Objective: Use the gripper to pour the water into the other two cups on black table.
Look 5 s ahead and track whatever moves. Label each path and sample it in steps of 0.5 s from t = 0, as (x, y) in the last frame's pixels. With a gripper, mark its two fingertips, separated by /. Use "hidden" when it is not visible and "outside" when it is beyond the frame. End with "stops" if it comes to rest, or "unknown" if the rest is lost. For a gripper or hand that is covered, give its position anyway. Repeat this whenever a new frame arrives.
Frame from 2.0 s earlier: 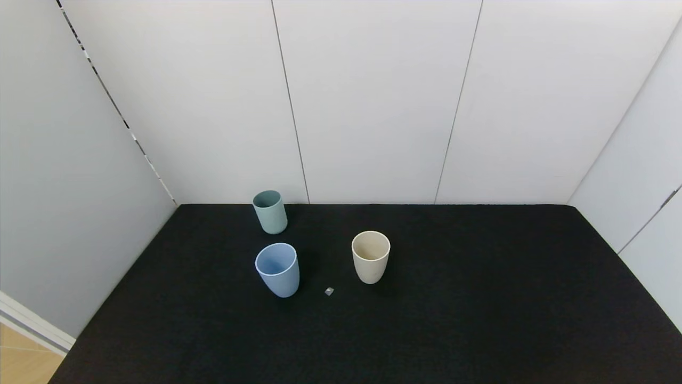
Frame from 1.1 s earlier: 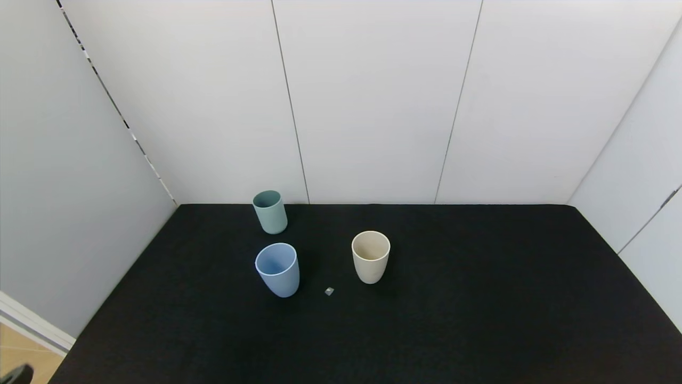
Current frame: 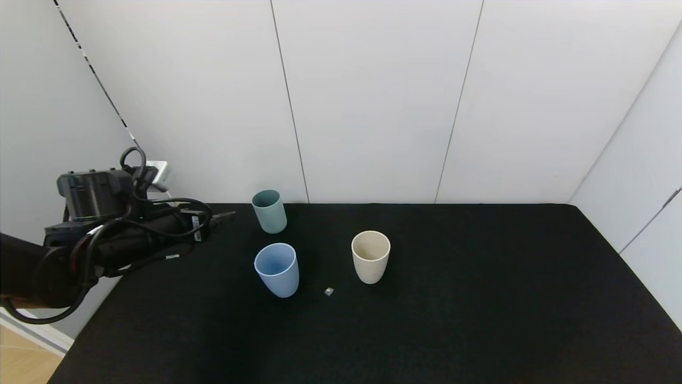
teal cup: (270, 211) (270, 211) (270, 211) (270, 211) (270, 211) (270, 211) (266, 210) (264, 210) (262, 210) (252, 211) (231, 211)
robot's left gripper: (184, 214)/(229, 216) (216, 223)/(254, 228) (234, 217)/(269, 222) (246, 211)/(279, 216) (251, 205)/(283, 210) (251, 204)/(283, 209) (255, 204)/(277, 207) (255, 204)/(276, 207) (252, 204)/(274, 207) (242, 206)/(266, 209) (221, 204)/(247, 209)

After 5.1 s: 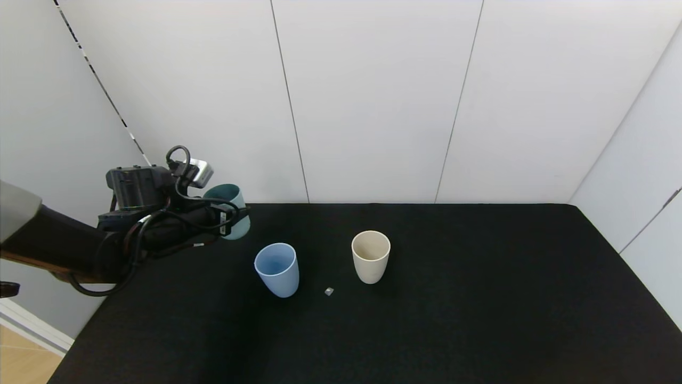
teal cup: (228, 211) (207, 219) (194, 227) (196, 234) (216, 247) (229, 251) (235, 247) (237, 243) (239, 239) stops
robot's left gripper: (218, 204)/(244, 210) (197, 208)/(226, 220) (183, 214)/(211, 233) (186, 221)/(212, 244) (206, 233)/(228, 258) (219, 235)/(238, 262) (223, 232)/(239, 261) (221, 226)/(234, 257) (224, 225)/(233, 257) (224, 223)/(230, 256) (228, 221)/(232, 254)

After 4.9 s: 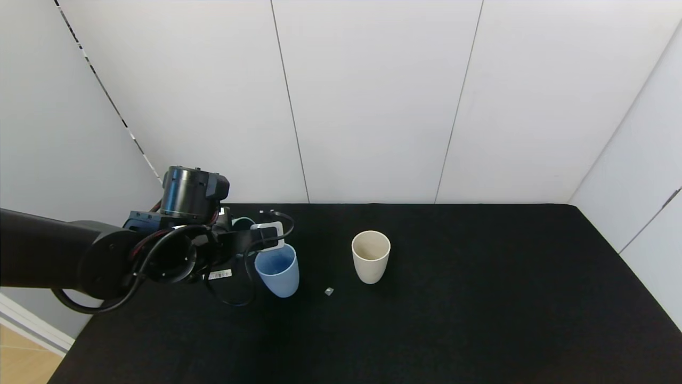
teal cup: (242, 237) (241, 240) (241, 244) (248, 241) (275, 219) (328, 210) (336, 214) (341, 218) (347, 216) (351, 216) (354, 218)
robot's left gripper: (227, 222)/(231, 255) (229, 221)/(234, 254) (231, 228)/(242, 260) (230, 223)/(249, 252) (258, 200)/(280, 229) (313, 193)/(335, 219) (325, 203)/(342, 230) (327, 203)/(338, 232) (331, 196)/(339, 226) (335, 195)/(339, 226) (338, 194)/(338, 226)

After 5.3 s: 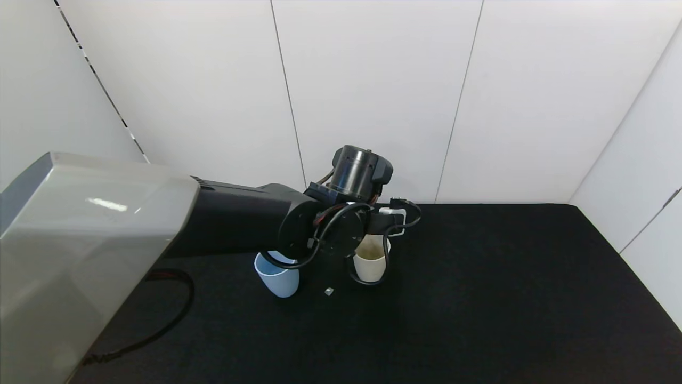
teal cup: (356, 219) (360, 221) (360, 221) (358, 217) (353, 208) (339, 190) (287, 164) (224, 186) (198, 222) (184, 258) (194, 276)
robot's left gripper: (339, 194)/(337, 226) (344, 195)/(339, 227) (344, 193)/(337, 224) (338, 195)/(338, 227) (324, 192)/(339, 221) (319, 180)/(346, 198) (281, 155)/(312, 161) (210, 176)/(242, 177) (174, 214)/(209, 212) (165, 252)/(202, 248) (178, 277)/(212, 273)

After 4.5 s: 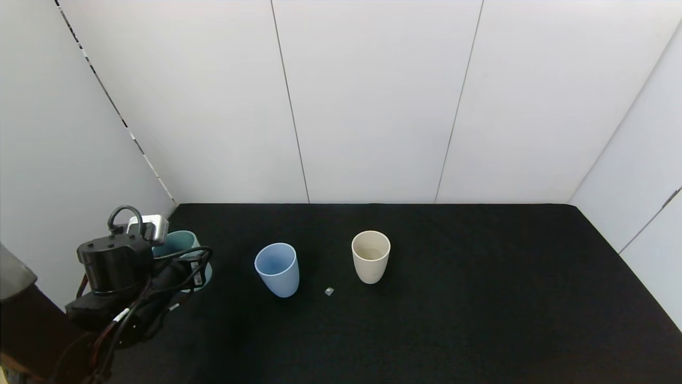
teal cup: (183, 260) (194, 277) (201, 284) (203, 288) stops
robot's left gripper: (166, 255)/(202, 251) (179, 277)/(213, 274) (185, 280)/(219, 276) (187, 286)/(225, 283) (182, 282)/(227, 278) (169, 275)/(221, 273) (142, 271)/(204, 270) (100, 281)/(173, 280) (49, 326)/(132, 326) (13, 370)/(91, 381) outside

